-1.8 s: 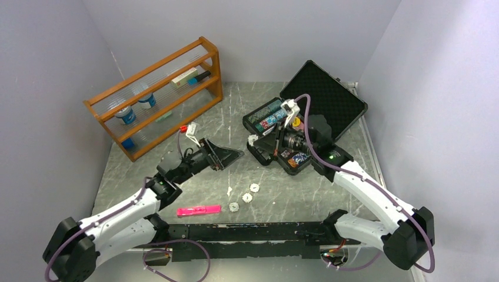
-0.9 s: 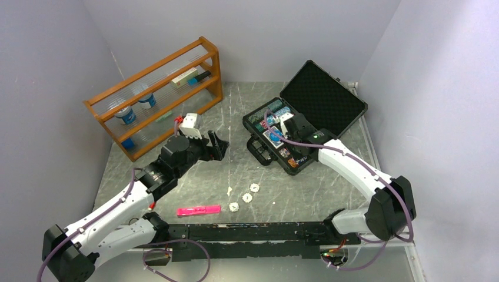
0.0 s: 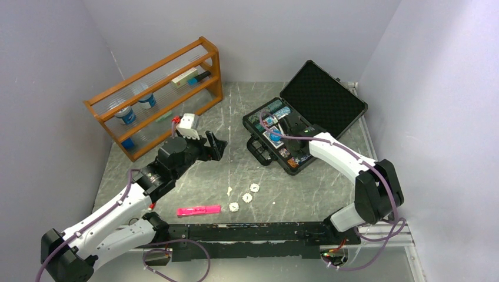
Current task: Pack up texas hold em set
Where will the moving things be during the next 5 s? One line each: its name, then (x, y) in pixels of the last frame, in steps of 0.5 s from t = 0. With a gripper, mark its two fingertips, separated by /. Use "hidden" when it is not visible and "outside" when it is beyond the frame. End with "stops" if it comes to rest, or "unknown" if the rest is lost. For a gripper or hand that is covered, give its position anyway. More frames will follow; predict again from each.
robot's left gripper: (206, 139)/(226, 142) (206, 139)/(225, 142) (206, 139)/(225, 142) (206, 139)/(225, 142) (206, 139)/(225, 142) (205, 139)/(225, 142) (202, 141)/(222, 143) (194, 143)/(215, 143) stops
robot's right gripper: (300, 152)/(300, 152) (302, 153)/(302, 153) (303, 161)/(305, 159) (302, 157)/(303, 156) (301, 156)/(301, 156) (296, 155)/(302, 152) (274, 144)/(283, 142) (251, 177)/(261, 176) (246, 187)/(260, 184) (249, 187)/(259, 185) (251, 189)/(260, 186)

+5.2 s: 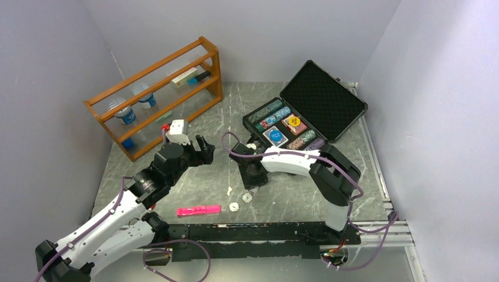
robot's left gripper: (193, 146)/(213, 146) (193, 147)/(213, 146) (193, 147)/(214, 146) (192, 146)/(213, 146) (188, 147)/(209, 146) (156, 139)/(179, 132) (148, 141)/(172, 132) (149, 141)/(173, 133) stops
robot's right gripper: (251, 189)/(260, 186) (251, 187)/(259, 185) (248, 189)/(256, 186) (245, 199)/(253, 195) (241, 199)/(253, 194) (232, 199)/(243, 193) (229, 210)/(239, 202) (231, 209)/(238, 203) (230, 206)/(237, 200) (239, 198)/(247, 193) (243, 197)/(252, 192)

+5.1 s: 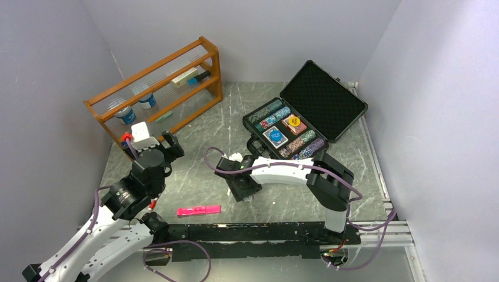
white poker chip: hidden hidden hidden hidden (249, 171) (249, 167) (248, 160) (247, 158) (247, 153) (246, 147) (249, 145)
white poker chip: hidden hidden hidden hidden (249, 171) (249, 167) (248, 160) (247, 158) (247, 153) (246, 147) (249, 145)
robot's left gripper: (151, 144)/(175, 137) (152, 145)/(176, 137) (154, 146)/(178, 139) (156, 148)/(180, 140) (173, 156)/(195, 151) (209, 167)/(226, 169) (235, 163)/(245, 166) (242, 155)/(248, 156) (247, 155)/(247, 155) (245, 147)/(245, 147) (249, 144)/(249, 144)
robot's right gripper: (242, 198)/(254, 192) (242, 197)/(256, 190) (243, 200)/(255, 194) (245, 199)/(253, 195) (245, 181)/(254, 179) (247, 164)/(255, 165) (247, 153)/(253, 158) (245, 153)/(251, 160) (245, 152)/(251, 158) (252, 143)/(262, 149) (251, 147)/(254, 149)

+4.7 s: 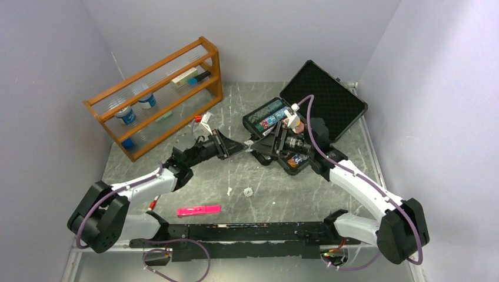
white poker chip: (248, 146) (249, 145) (249, 145) (253, 137) (271, 136) hidden (280, 153) (280, 151) (282, 150) hidden hidden
white poker chip: (248, 146) (249, 145) (249, 145) (253, 137) (271, 136) hidden (280, 153) (280, 151) (282, 150) hidden hidden
robot's left gripper: (247, 146)/(247, 146) (248, 146)/(248, 146) (247, 145)/(247, 144) (239, 147)/(243, 144) (208, 140)/(225, 138) (199, 140)/(219, 140) stops
robot's right gripper: (252, 146)/(258, 149) (252, 147)/(253, 148) (251, 143)/(251, 143) (253, 135)/(253, 135) (275, 132)/(275, 132) (287, 134)/(287, 134) (281, 152)/(282, 152) (280, 148)/(281, 148) (282, 148)/(282, 148) (283, 148)/(286, 147) (278, 148)/(284, 145)

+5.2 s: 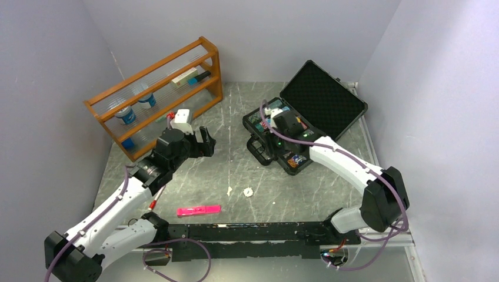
white poker chip: (248, 192) (248, 192) (248, 192) (249, 191) (249, 191) (246, 181) (242, 169) (239, 159) (240, 157) (240, 152) (242, 149)
robot's left gripper: (193, 140)/(214, 140) (178, 138)/(201, 136) (175, 142)/(198, 139) (171, 149)/(193, 146) (179, 154)/(200, 152) (199, 161)/(216, 160) (219, 163)/(230, 164) (231, 158)/(239, 159) (239, 155)/(239, 155) (238, 152)/(238, 152) (239, 150)/(239, 150)
robot's right gripper: (266, 153)/(274, 150) (243, 187)/(256, 179) (241, 195)/(254, 187) (245, 194)/(253, 189) (245, 192)/(253, 188) (241, 171)/(250, 170) (243, 154)/(250, 157) (238, 154)/(245, 158) (239, 152)/(245, 157) (251, 139)/(261, 144) (244, 149)/(248, 148)

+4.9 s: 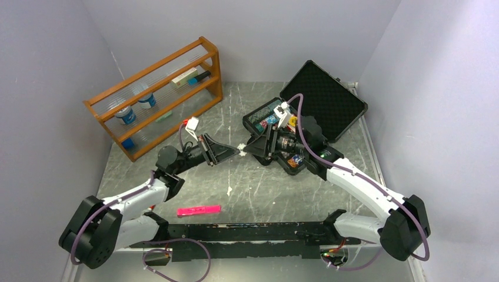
white poker chip: (242, 150) (243, 148) (262, 147) hidden hidden hidden hidden hidden hidden hidden (284, 153)
robot's left gripper: (239, 150)/(239, 150) (238, 151)/(238, 151) (215, 156)/(229, 153) (209, 157)/(225, 154) (209, 157)/(225, 155) (209, 159)/(225, 156) (209, 159)/(225, 157) (209, 159)/(225, 157) (208, 158)/(224, 156) (205, 155)/(222, 153) (191, 132)/(212, 132)
robot's right gripper: (244, 148)/(250, 147) (243, 149)/(243, 149) (264, 144)/(264, 144) (279, 148)/(279, 148) (282, 149)/(283, 149) (284, 152)/(288, 151) (283, 154)/(287, 152) (284, 155)/(288, 153) (282, 152)/(286, 150) (287, 131)/(299, 129) (329, 94)/(345, 97)

